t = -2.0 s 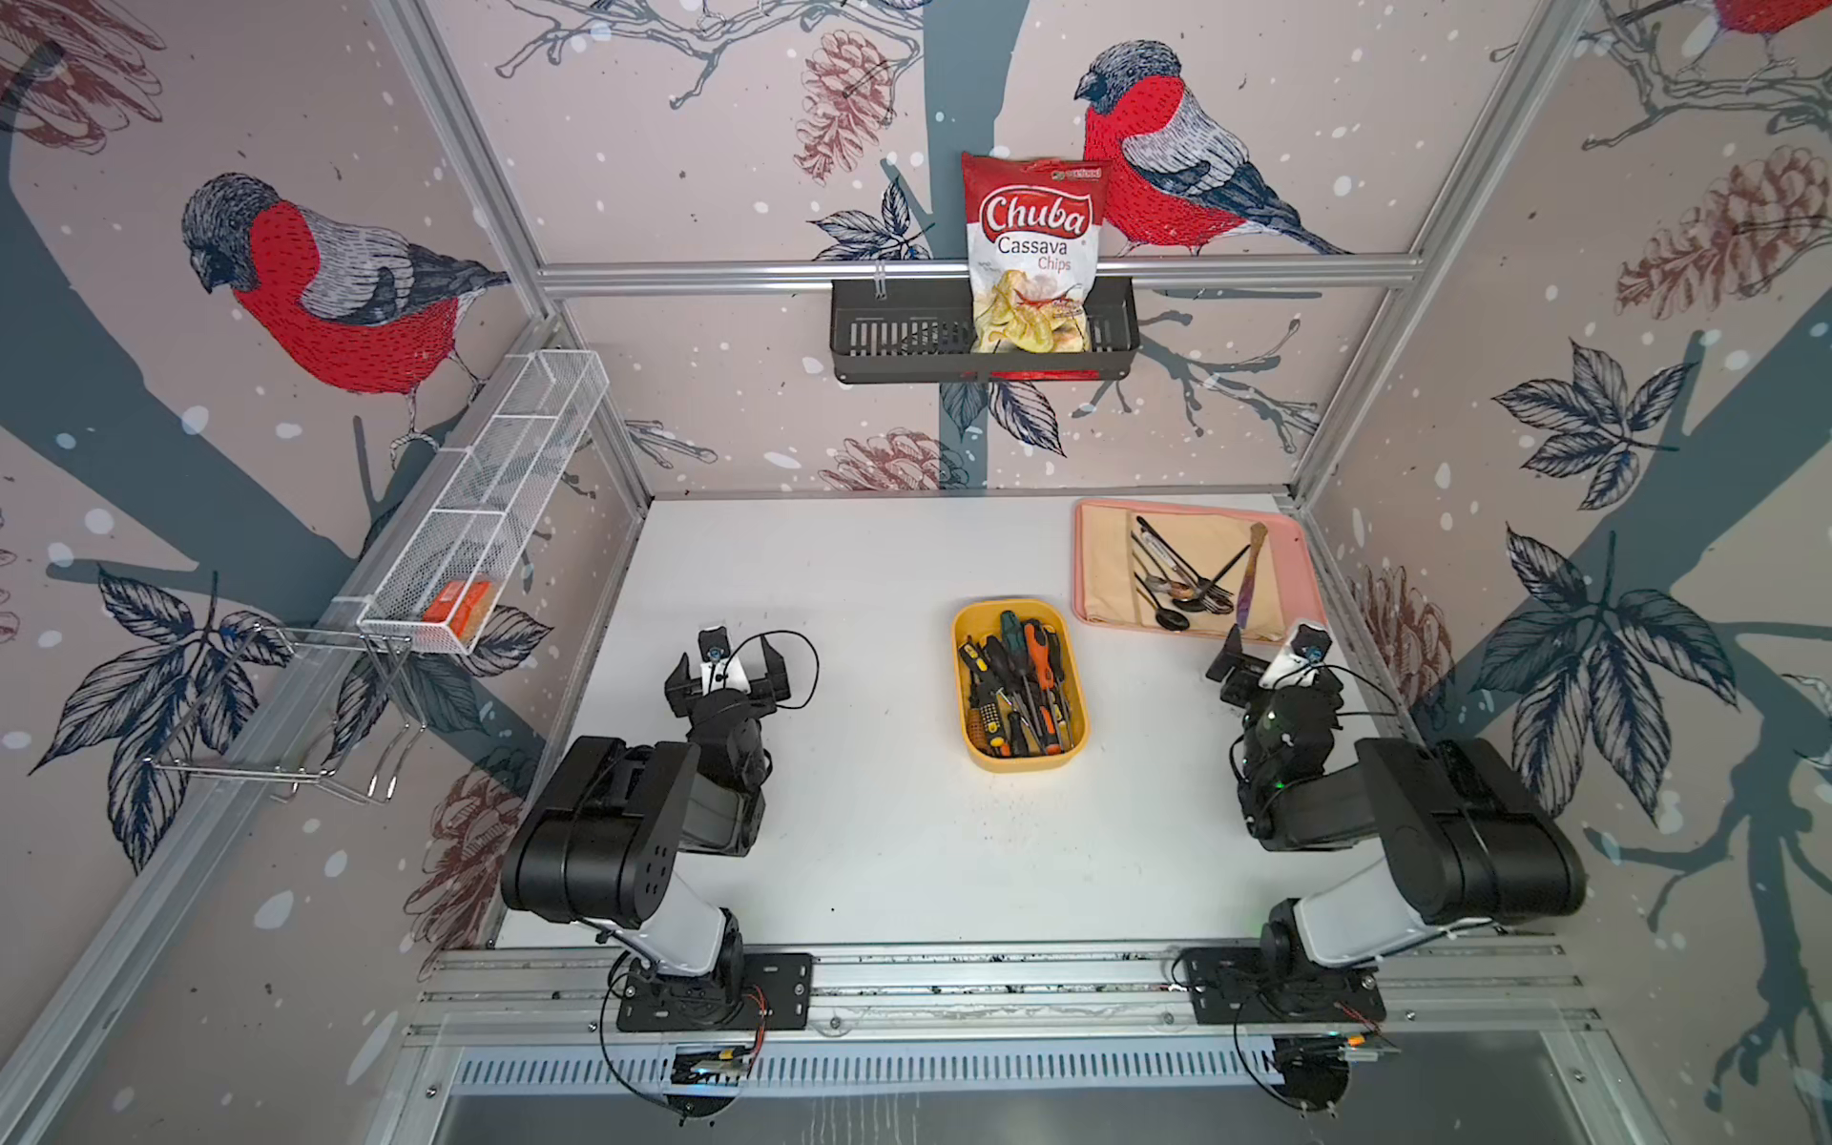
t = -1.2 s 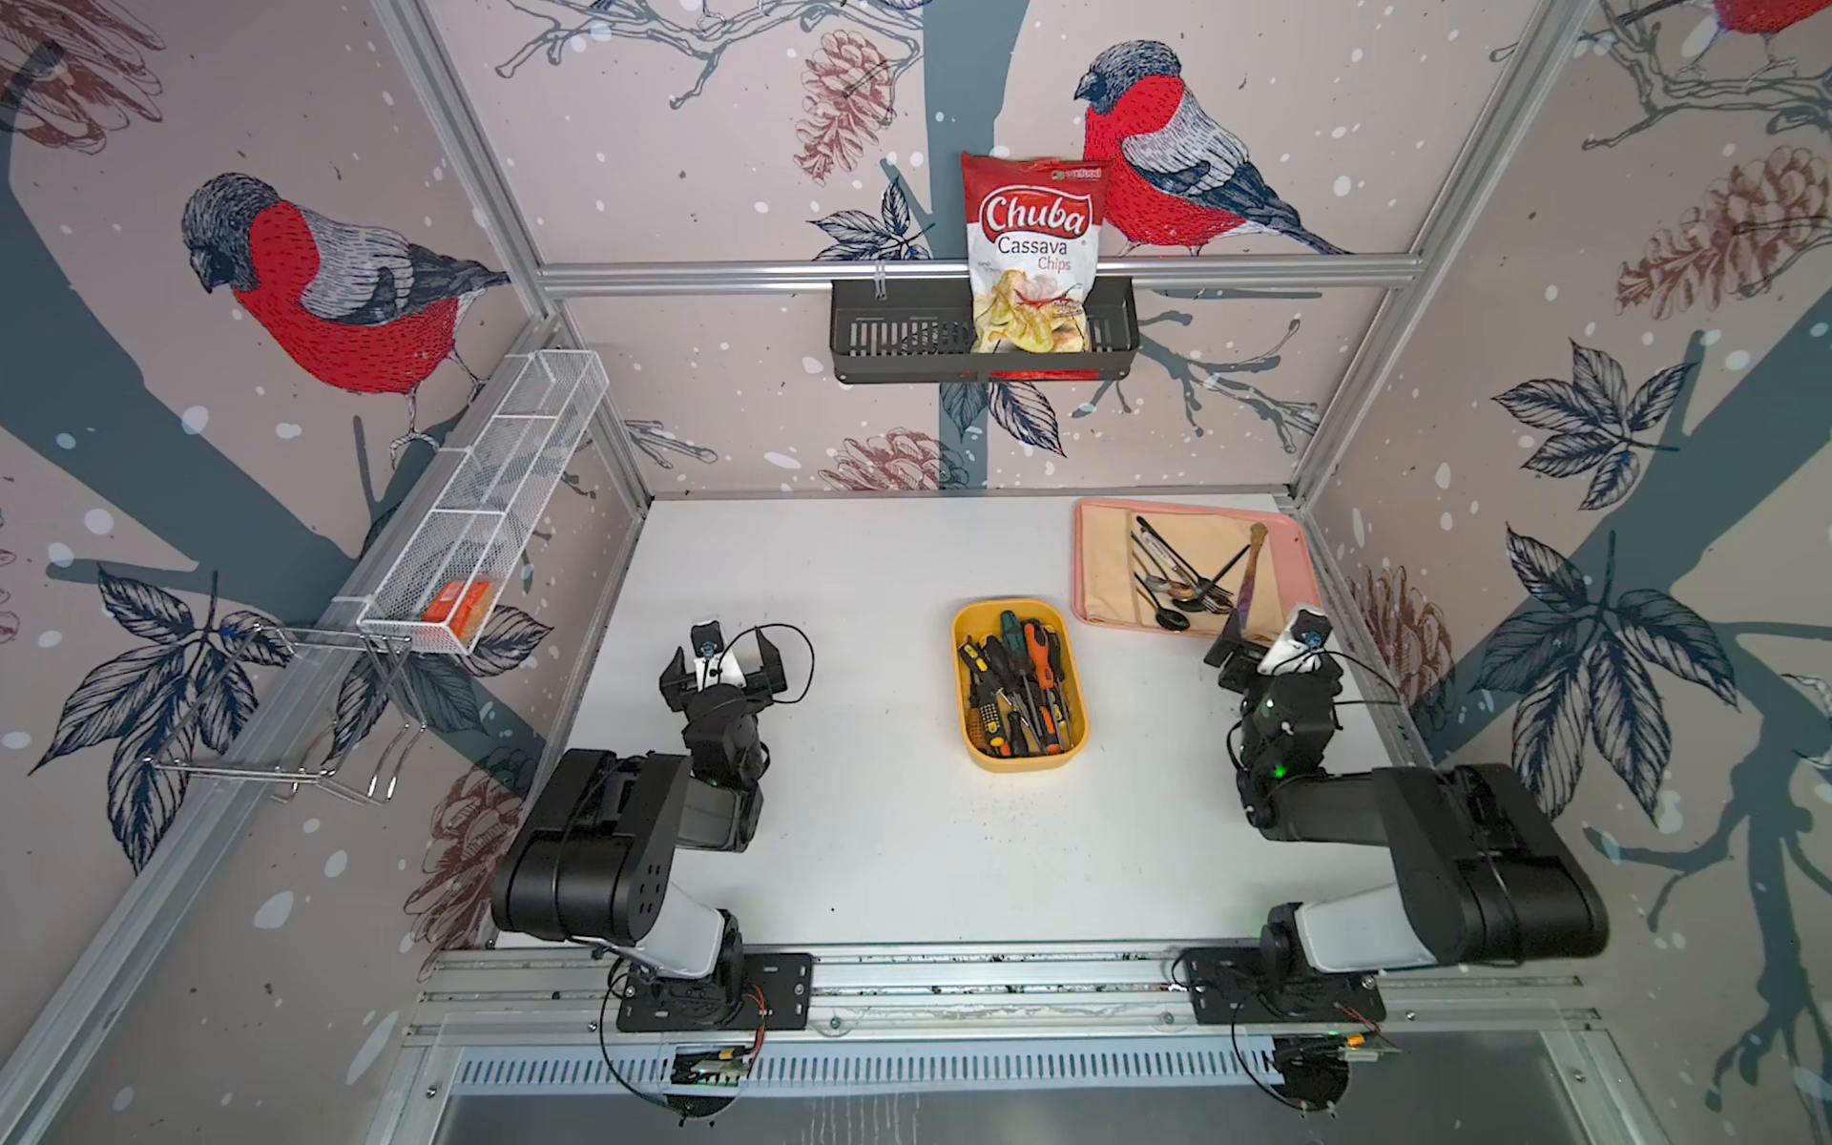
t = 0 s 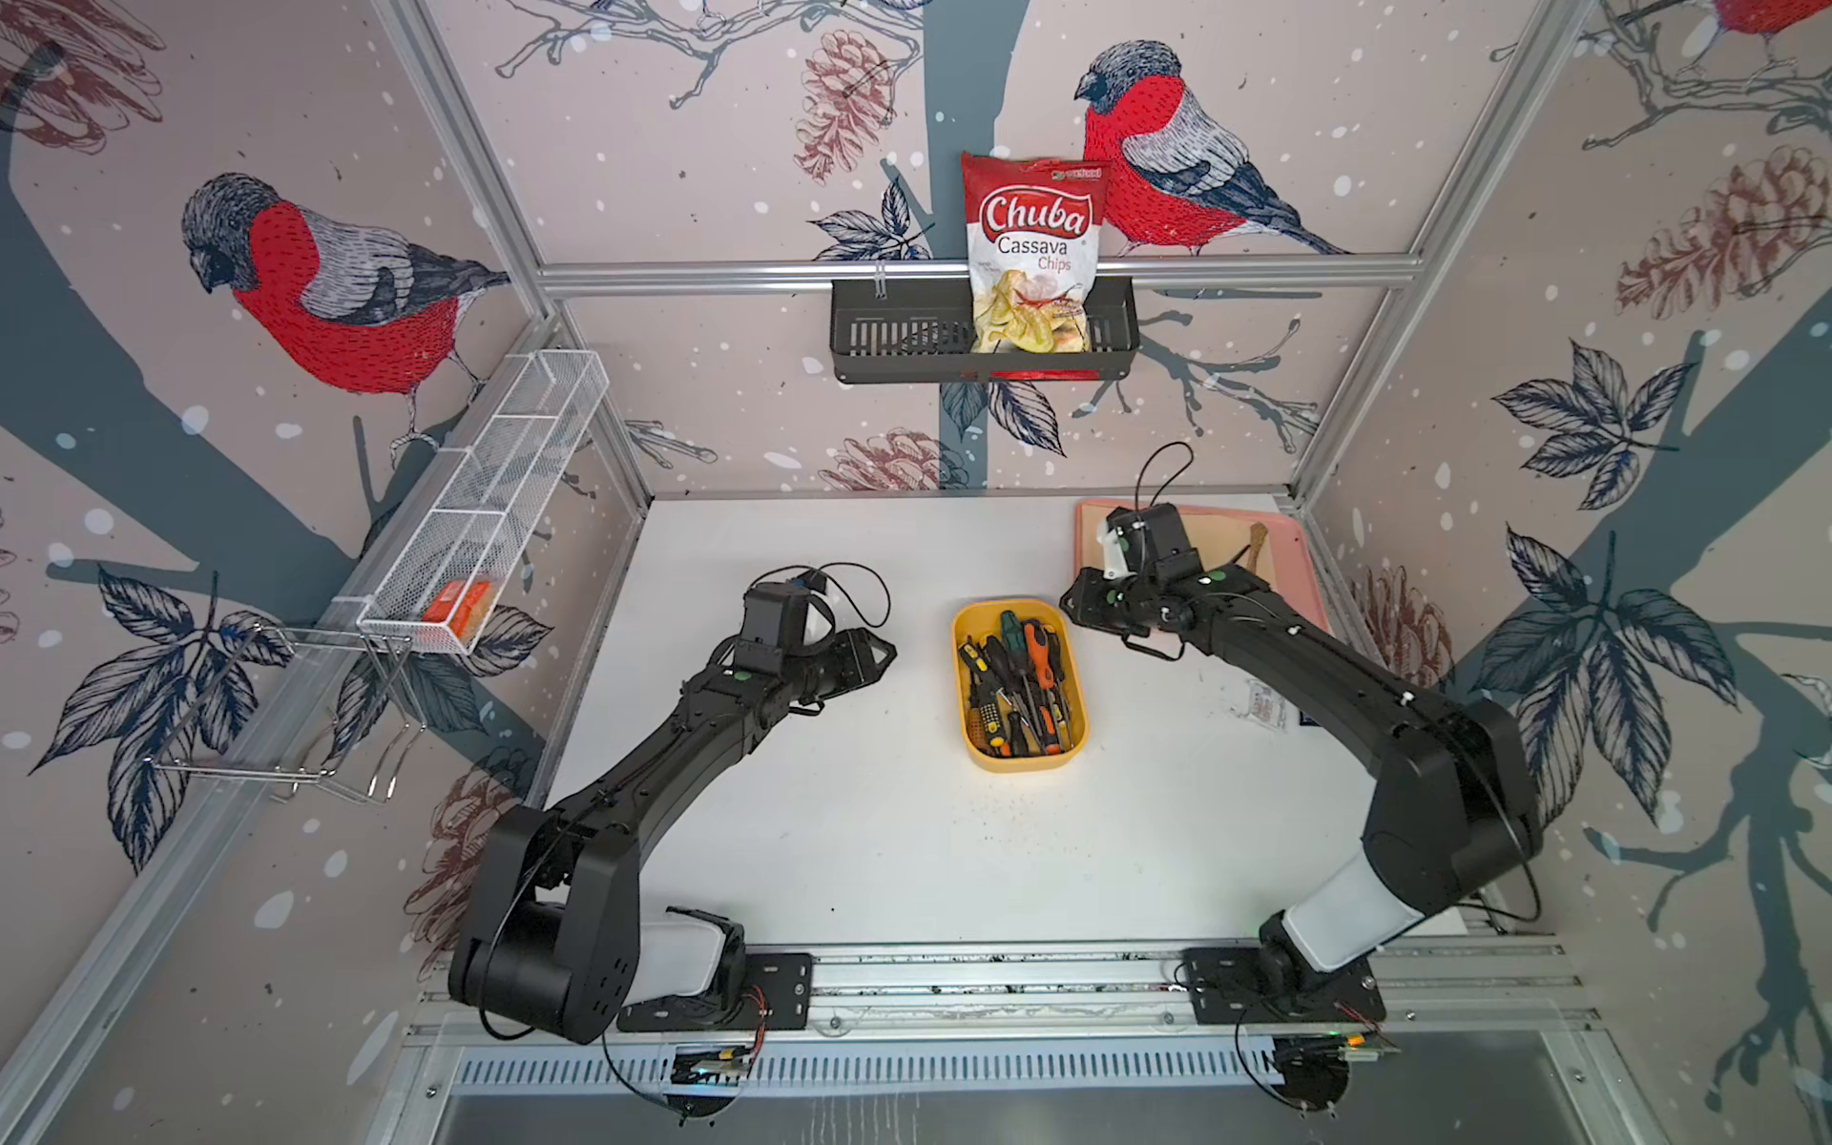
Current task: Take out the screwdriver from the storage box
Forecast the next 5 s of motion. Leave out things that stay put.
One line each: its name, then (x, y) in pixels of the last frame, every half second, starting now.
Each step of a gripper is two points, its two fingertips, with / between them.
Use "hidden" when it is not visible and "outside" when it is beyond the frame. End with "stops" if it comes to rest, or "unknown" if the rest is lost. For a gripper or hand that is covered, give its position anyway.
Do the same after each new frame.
slim orange and black screwdriver: (1045, 678) (1045, 678) (1045, 680) (1043, 681) (1050, 677) (1077, 679) (1113, 721) stops
robot's left gripper: (866, 660)/(893, 650) (880, 692)/(908, 682) (880, 696)/(908, 685) (879, 701)/(907, 690) (880, 704)/(907, 693) (895, 702)/(923, 692) (912, 704)/(940, 695) (911, 704)/(940, 696) (910, 703)/(939, 696) (906, 693)/(935, 686) (935, 683)/(963, 674)
robot's right gripper: (1065, 601)/(1081, 605) (1032, 657)/(1054, 660) (1027, 667)/(1048, 669) (1026, 674)/(1038, 675) (1028, 666)/(1039, 667) (1071, 645)/(1081, 647) (1109, 700)/(1120, 701) (1096, 705)/(1108, 707) (1090, 697)/(1112, 700) (1087, 679)/(1108, 682) (1082, 671)/(1102, 674)

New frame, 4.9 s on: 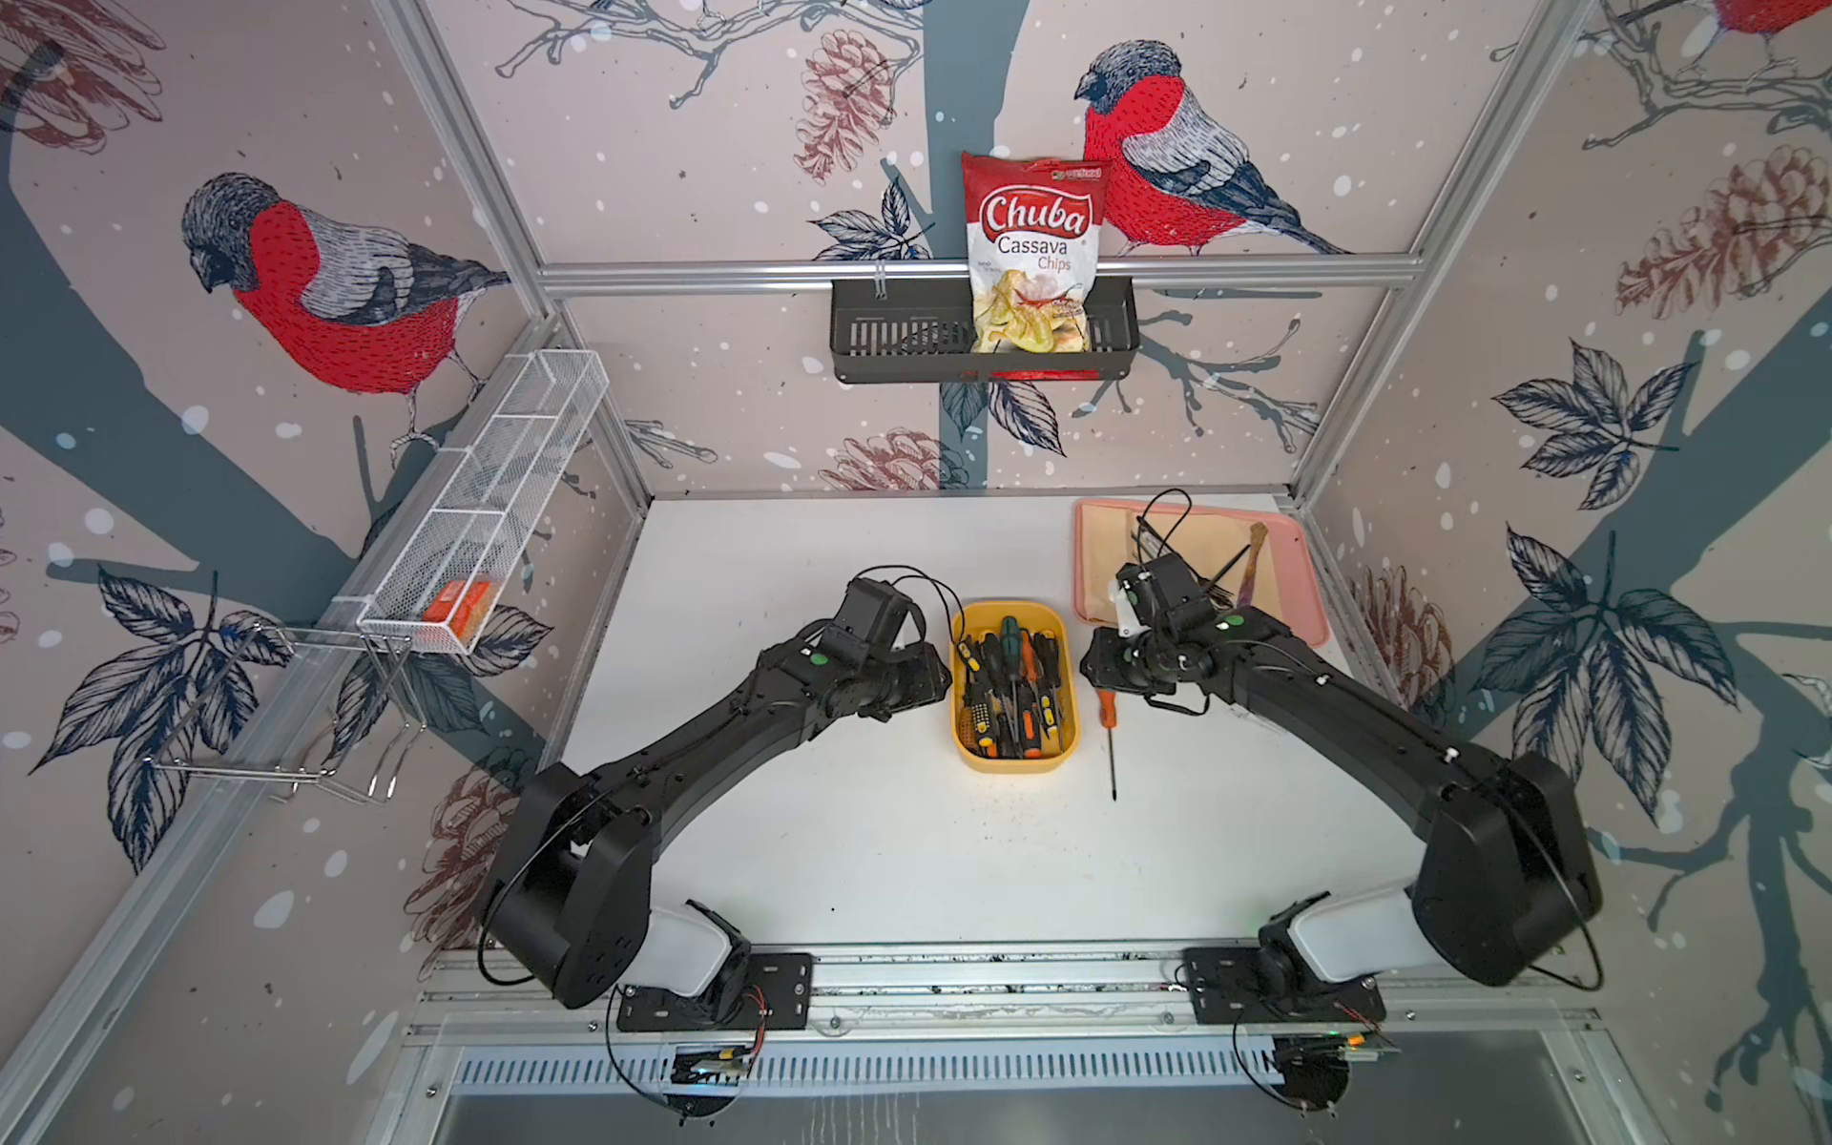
black screwdriver: (1005, 690) (1005, 690) (1005, 690) (1005, 690) (1003, 690) (990, 687) (939, 708) (904, 727) stops
robot's left gripper: (921, 686)/(949, 677) (975, 678)/(1004, 671) (987, 671)/(1012, 665) (990, 672)/(1009, 668) (995, 671)/(1006, 668) (988, 652)/(1000, 651) (918, 673)/(930, 672) (901, 698)/(912, 698) (899, 702)/(910, 701) (897, 704)/(915, 702) (900, 685)/(925, 680)

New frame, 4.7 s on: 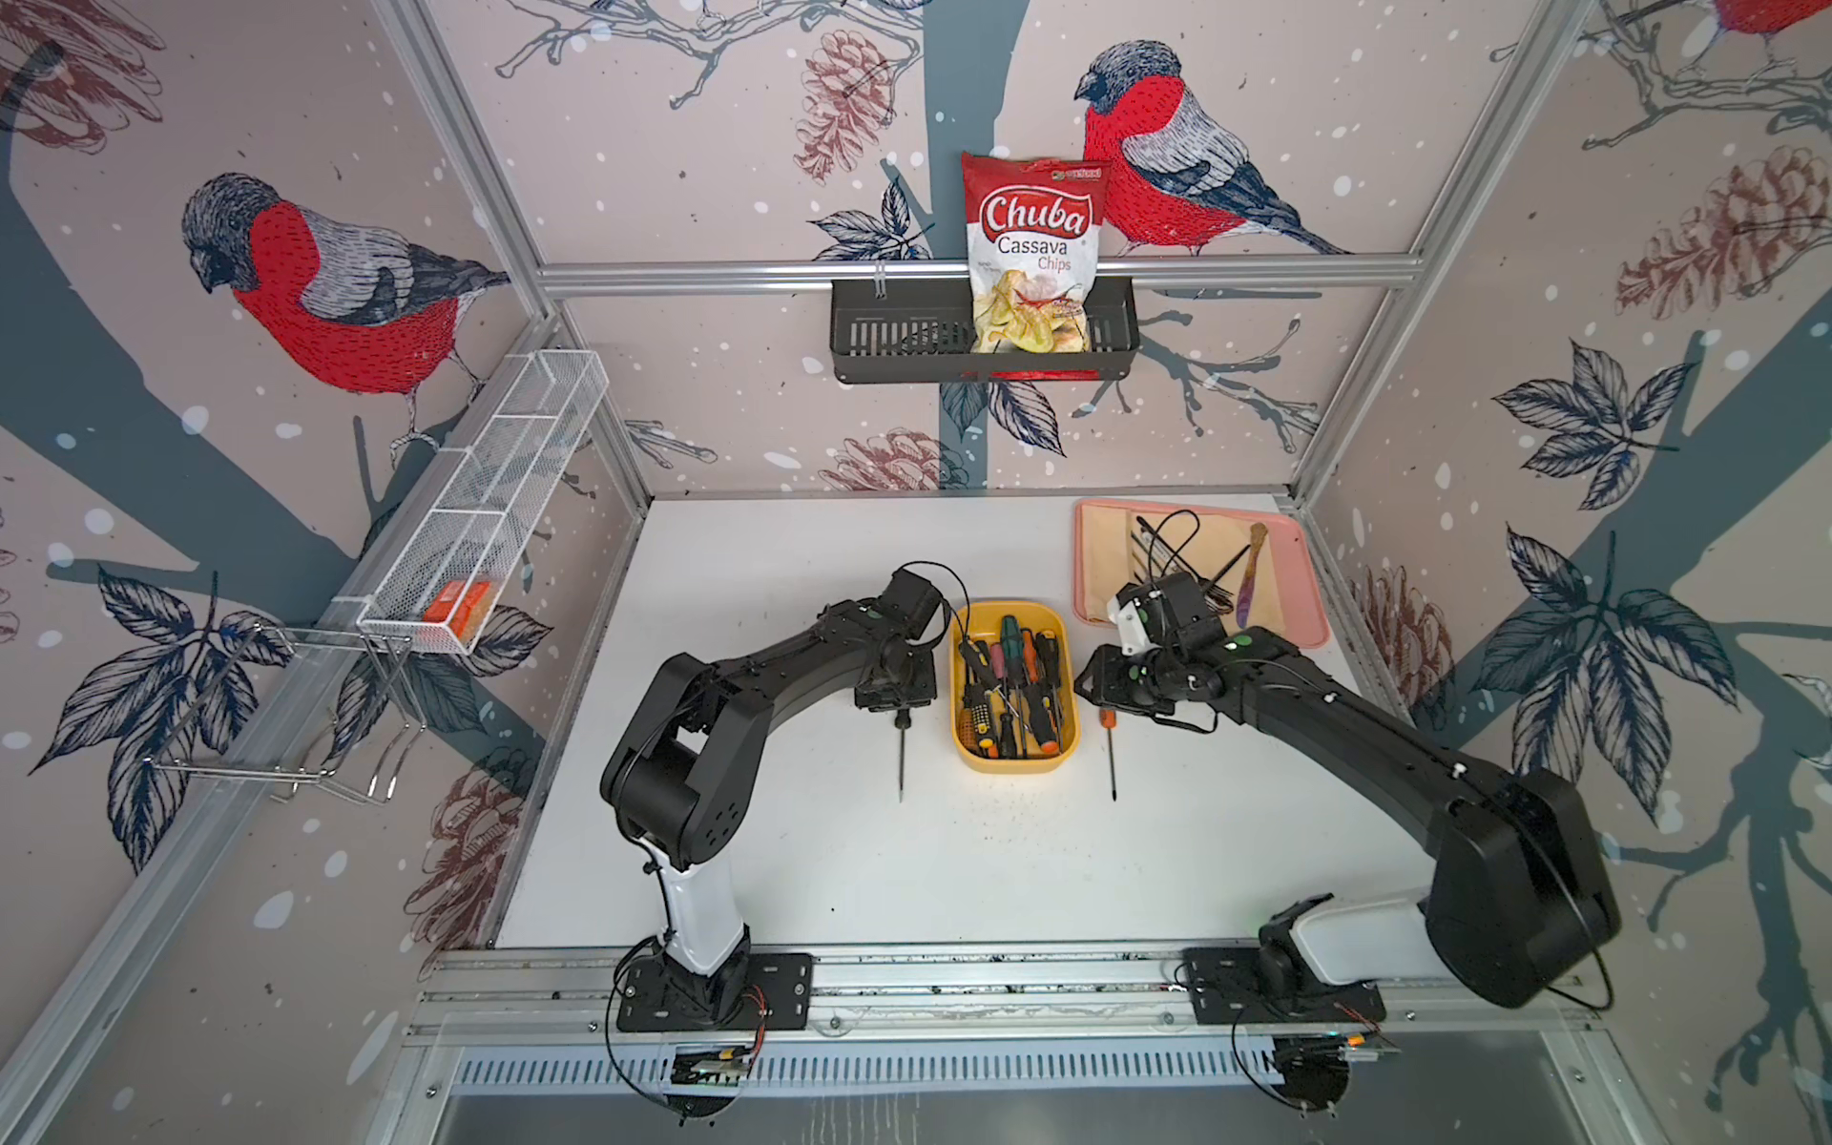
thick orange and black screwdriver: (1042, 698) (1042, 698) (1042, 698) (1042, 698) (1042, 698) (1049, 694) (1081, 700) (1113, 707) stops
robot's left gripper: (896, 698)/(919, 695) (909, 678)/(936, 673) (919, 709)/(945, 704) (914, 724)/(940, 720) (913, 727)/(939, 723) (916, 727)/(942, 723) (940, 726)/(966, 723) (950, 720)/(976, 718) (949, 722)/(975, 719) (951, 720)/(976, 717) (958, 703)/(984, 700)
robot's right gripper: (1075, 687)/(1096, 692) (1068, 679)/(1090, 683) (1032, 691)/(1057, 693) (1025, 716)/(1053, 716) (1028, 726)/(1047, 725) (1029, 702)/(1049, 702) (1088, 698)/(1108, 700) (1124, 732)/(1144, 737) (1119, 742)/(1138, 746) (1112, 740)/(1139, 745) (1111, 708)/(1136, 714)

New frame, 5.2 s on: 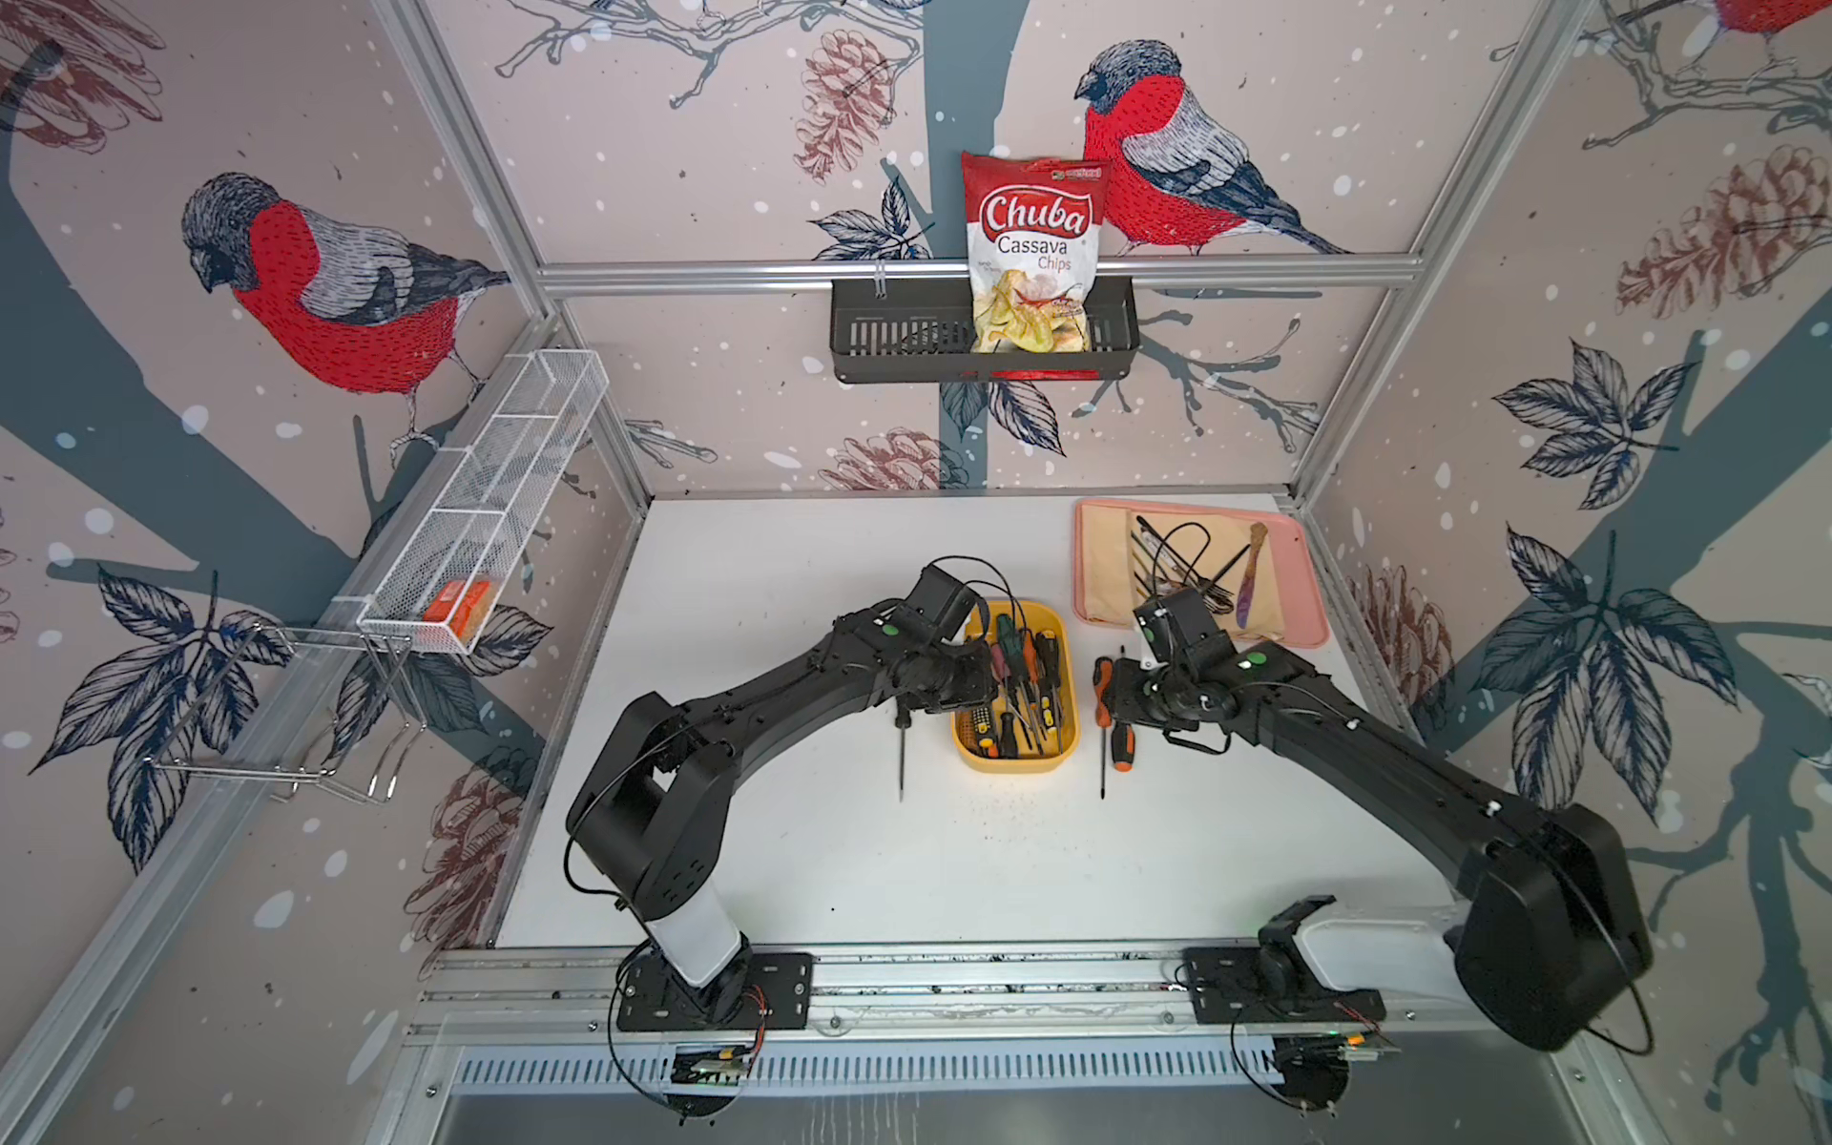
black screwdriver with yellow cap: (988, 701) (988, 701) (988, 701) (988, 692) (972, 676) (907, 675) (872, 697) (867, 712) (870, 724) stops
robot's left gripper: (970, 696)/(996, 692) (978, 709)/(1006, 706) (976, 725)/(998, 723) (978, 719)/(996, 718) (971, 701)/(989, 700) (901, 704)/(920, 702) (862, 729)/(880, 727) (861, 746)/(878, 744) (866, 758)/(883, 756) (861, 751)/(891, 747) (862, 712)/(895, 708)
robot's right gripper: (1103, 698)/(1128, 703) (1080, 697)/(1102, 700) (1077, 700)/(1099, 702) (1081, 700)/(1103, 702) (1076, 699)/(1097, 702) (1036, 702)/(1058, 704) (1009, 709)/(1031, 711) (1007, 713)/(1029, 715) (1006, 716)/(1029, 718) (1006, 710)/(1030, 713) (1015, 676)/(1042, 680)

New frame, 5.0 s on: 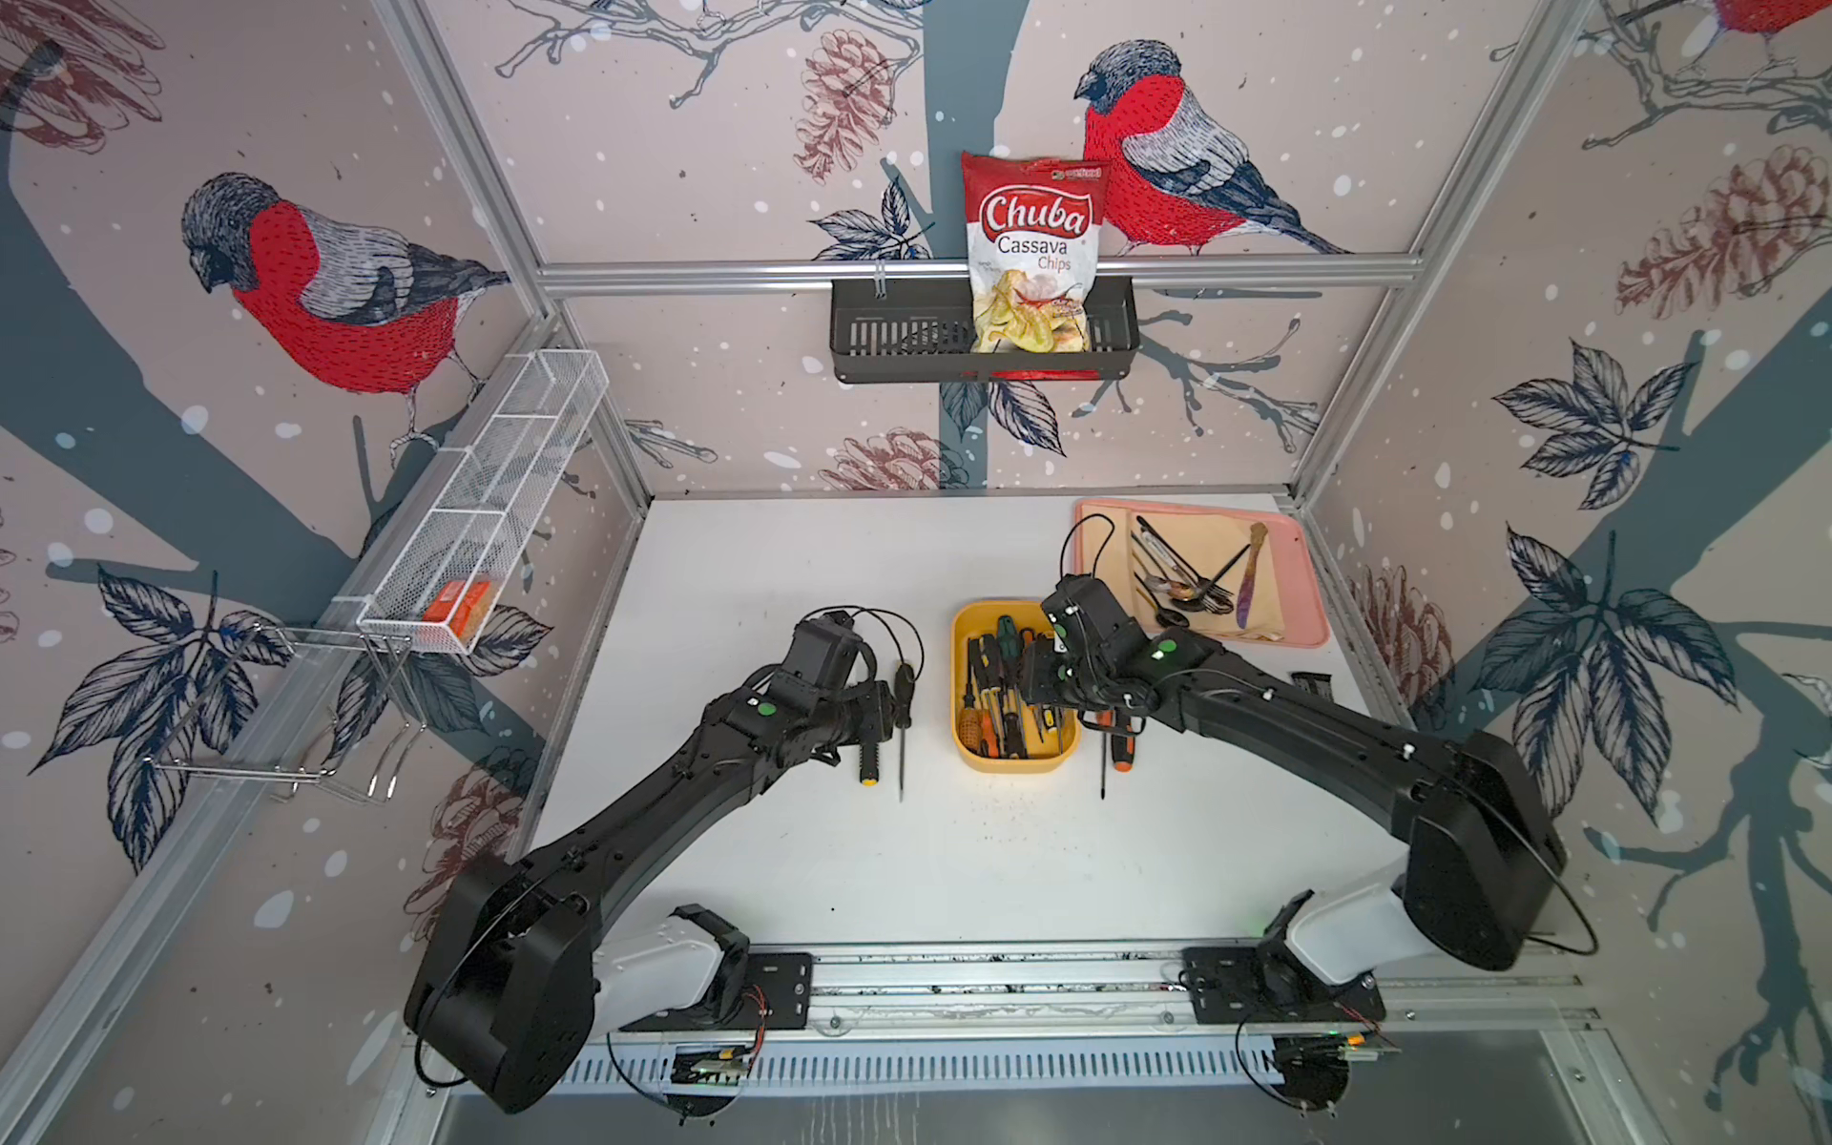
green and black screwdriver: (1016, 676) (1016, 676) (1016, 676) (1015, 676) (1013, 678) (1022, 676) (1094, 693) (1159, 724) stops
robot's left gripper: (862, 712)/(895, 708) (900, 719)/(930, 716) (902, 724)/(931, 721) (900, 730)/(928, 727) (899, 731)/(927, 727) (917, 725)/(944, 721) (952, 728)/(980, 727) (956, 729)/(984, 728) (951, 731)/(979, 730) (951, 734)/(979, 733) (956, 719)/(984, 717)
robot's right gripper: (1015, 676)/(1042, 680) (1006, 672)/(1030, 676) (1001, 667)/(1021, 669) (1001, 668)/(1018, 669) (1004, 666)/(1014, 667) (1011, 652)/(1021, 653) (1086, 665)/(1098, 667) (1155, 703)/(1167, 705) (1144, 701)/(1156, 703) (1132, 698)/(1150, 700) (1133, 679)/(1152, 682)

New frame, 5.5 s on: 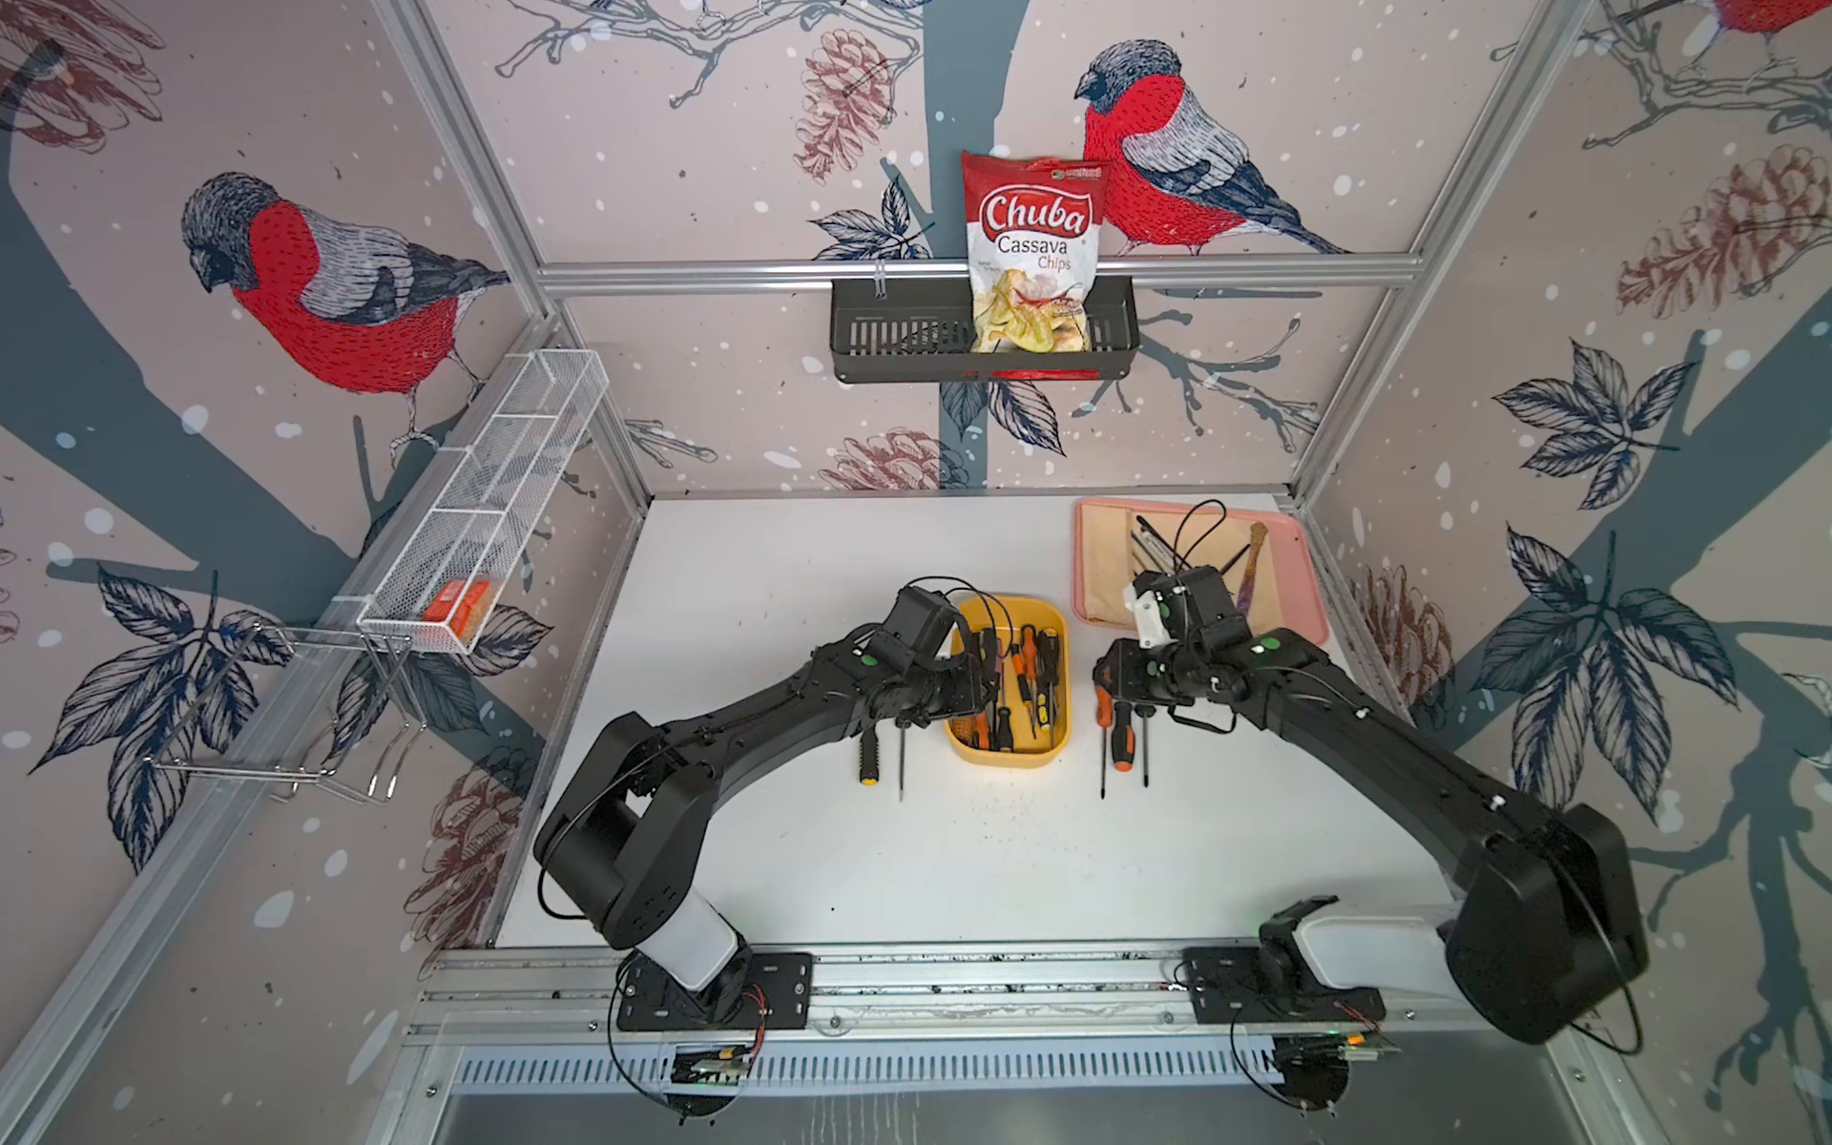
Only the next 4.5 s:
small black and yellow screwdriver: (982, 681) (982, 681) (982, 683) (983, 690) (964, 692) (892, 706) (848, 728) (840, 745) stops
robot's left gripper: (965, 698)/(992, 694) (974, 681)/(1001, 677) (982, 674)/(1002, 671) (989, 672)/(997, 671) (981, 660)/(990, 659) (906, 672)/(915, 672) (837, 703)/(846, 703) (840, 729)/(849, 728) (841, 737)/(854, 736) (840, 719)/(859, 716)
robot's right gripper: (1095, 675)/(1113, 677) (1052, 699)/(1070, 700) (1057, 708)/(1075, 708) (1065, 712)/(1083, 713) (1056, 707)/(1073, 708) (1002, 714)/(1019, 714) (967, 722)/(984, 722) (965, 724)/(983, 724) (967, 720)/(985, 720) (981, 702)/(1000, 703)

